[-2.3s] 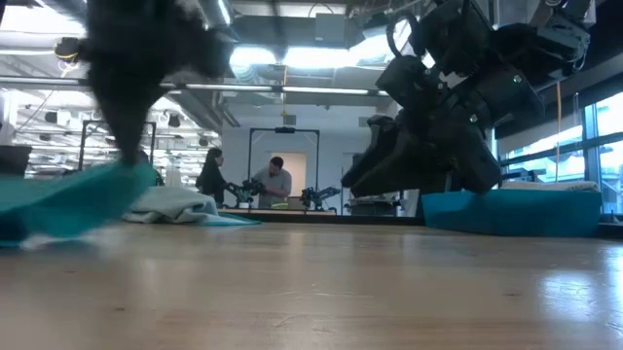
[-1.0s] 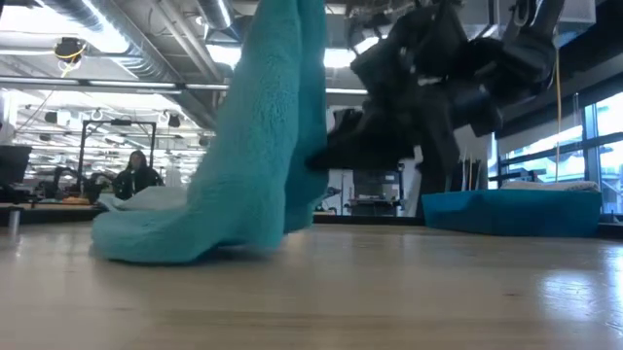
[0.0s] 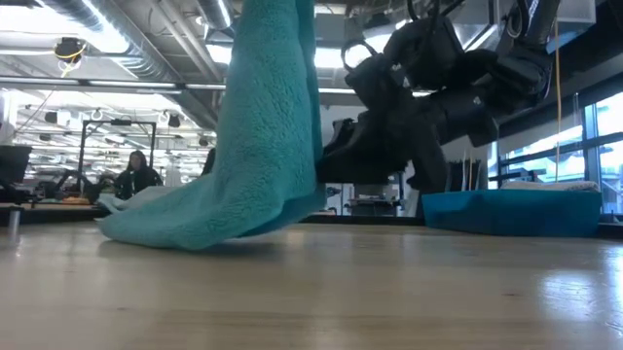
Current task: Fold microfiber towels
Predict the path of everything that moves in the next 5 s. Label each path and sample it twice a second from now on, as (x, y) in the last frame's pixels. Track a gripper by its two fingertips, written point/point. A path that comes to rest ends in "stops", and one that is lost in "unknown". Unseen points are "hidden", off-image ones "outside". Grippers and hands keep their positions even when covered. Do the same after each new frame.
teal microfiber towel: (251, 142) (239, 109) (247, 103) (285, 169) (366, 174) (343, 176) (343, 182) (344, 185) stops
robot's left gripper: outside outside outside (144, 17)/(144, 17) (211, 1)/(211, 1) (301, 68)/(317, 69) (327, 84)/(343, 88) (353, 85)/(366, 87) (360, 87)/(374, 87) (346, 111)/(360, 115) (329, 123)/(342, 128)
robot's right gripper: (300, 174)/(294, 170) (292, 132)/(292, 131) (298, 84)/(298, 84) (348, 95)/(348, 94) (354, 82)/(354, 82) (341, 84)/(341, 83) (345, 91)/(345, 91) (355, 101)/(355, 101) (358, 105)/(358, 105) (353, 97)/(353, 97) (360, 105)/(360, 105)

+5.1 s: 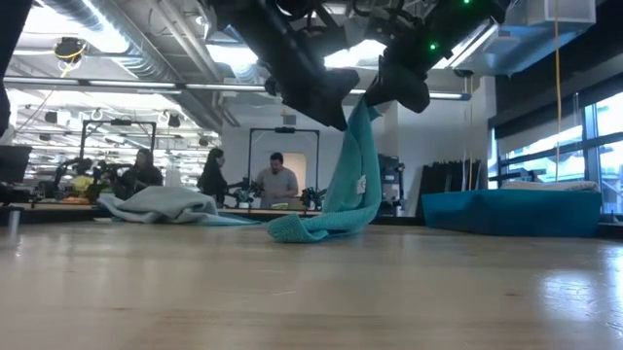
teal microfiber towel: (344, 189) (344, 189) (343, 189) (339, 189) (335, 187) (331, 185) (326, 184) (324, 185) stops
robot's left gripper: (331, 125)/(343, 129) (344, 84)/(359, 86) (348, 113)/(363, 116) (331, 129)/(345, 137) (319, 136)/(331, 145) (313, 137)/(324, 149) (307, 127)/(318, 138) (296, 141)/(306, 152) (285, 157)/(293, 167) (277, 169)/(285, 178) (274, 178)/(283, 186)

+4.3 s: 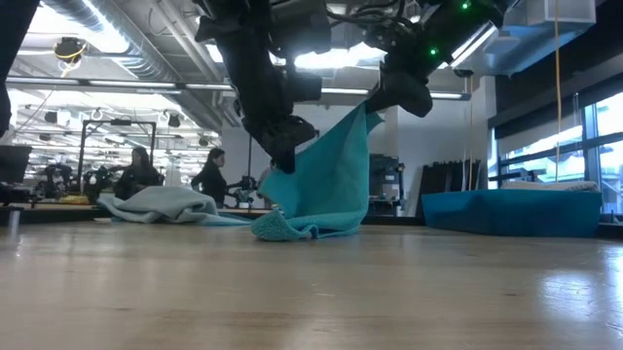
teal microfiber towel: (320, 186) (322, 187) (323, 187) (313, 183) (296, 176) (285, 158) (277, 139) (276, 121) (312, 139) (326, 157) (374, 184)
robot's left gripper: (282, 163)/(290, 172) (274, 177)/(283, 184) (273, 187)/(283, 193) (272, 192)/(274, 193) (233, 169)/(233, 169) (220, 85)/(220, 85) (222, 34)/(222, 34) (217, 35)/(217, 35) (216, 35)/(216, 35) (254, 32)/(254, 32) (311, 31)/(312, 22)
robot's right gripper: (362, 110)/(362, 110) (364, 112)/(364, 111) (364, 112)/(364, 112) (364, 112)/(364, 112) (368, 118)/(368, 117) (354, 115)/(354, 115) (343, 81)/(343, 80) (359, 69)/(359, 69) (347, 81)/(347, 81) (333, 47)/(333, 47) (444, 5)/(443, 6)

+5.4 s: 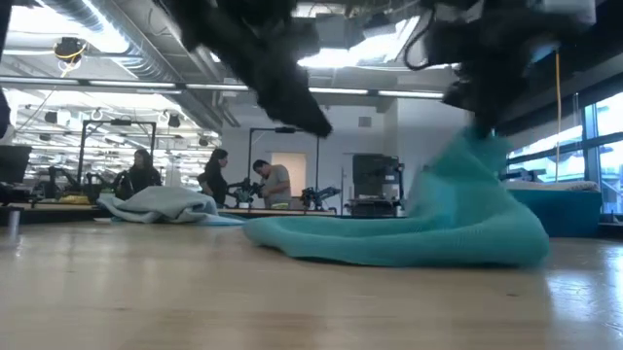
teal microfiber towel: (438, 217) (454, 208) (454, 198) (454, 182) (464, 194) (468, 196) (467, 193) (462, 193) (457, 192) (458, 189) (455, 186)
robot's left gripper: (327, 133)/(329, 129) (402, 108)/(398, 94) (440, 64)/(426, 46) (459, 45)/(442, 25) (469, 52)/(464, 43) (459, 43)/(459, 43) (471, 46)/(464, 34) (500, 35)/(499, 19) (487, 89)/(489, 78) (475, 78)/(479, 69) (457, 81)/(464, 77)
robot's right gripper: (475, 139)/(475, 139) (492, 101)/(492, 102) (492, 74)/(492, 75) (454, 22)/(453, 23) (533, 59)/(532, 59) (527, 61)/(526, 62) (507, 56)/(506, 57) (485, 60)/(484, 60) (478, 64)/(477, 64) (481, 72)/(480, 72) (465, 71)/(465, 71)

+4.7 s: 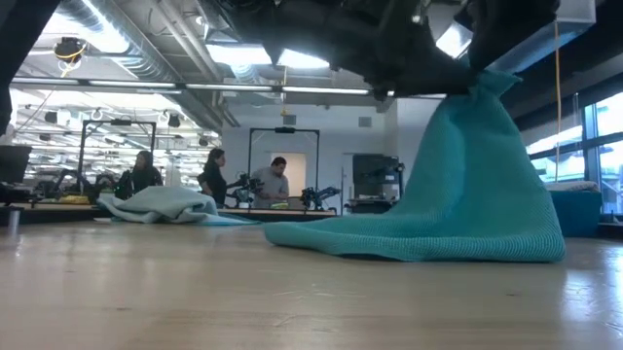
teal microfiber towel: (459, 188) (453, 186) (454, 183) (456, 184) (455, 181) (452, 178) (445, 171) (439, 167) stops
robot's left gripper: (469, 86)/(476, 79) (458, 78)/(466, 72) (460, 70)/(468, 66) (463, 71)/(464, 71) (459, 73)/(459, 73) (457, 57)/(457, 57) (454, 49)/(454, 49) (448, 46)/(448, 46) (446, 50)/(446, 50) (441, 55)/(441, 55) (441, 56)/(441, 56)
robot's right gripper: (470, 71)/(469, 71) (466, 71)/(465, 71) (464, 70)/(463, 71) (476, 75)/(475, 75) (497, 81)/(485, 85) (484, 82)/(475, 86) (477, 75)/(467, 75) (476, 84)/(471, 82) (476, 82)/(470, 80) (473, 75)/(463, 74) (471, 77)/(466, 75)

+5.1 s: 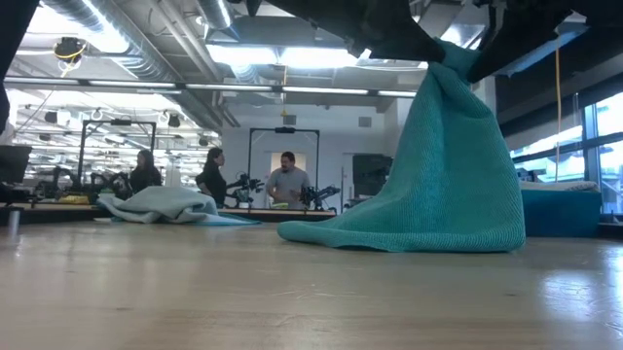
teal microfiber towel: (439, 170) (439, 170) (448, 158) (461, 134) (474, 91) (440, 131) (448, 130) (437, 124) (436, 124) (441, 126) (443, 126)
robot's left gripper: (441, 56)/(441, 56) (441, 56)/(441, 56) (423, 24)/(424, 23) outside outside outside outside (404, 71)/(393, 55) (360, 126)/(349, 113) (358, 143)/(350, 136) (374, 133)/(366, 126)
robot's right gripper: (472, 78)/(469, 77) (475, 80)/(475, 80) (485, 66)/(485, 66) outside outside outside outside outside outside stops

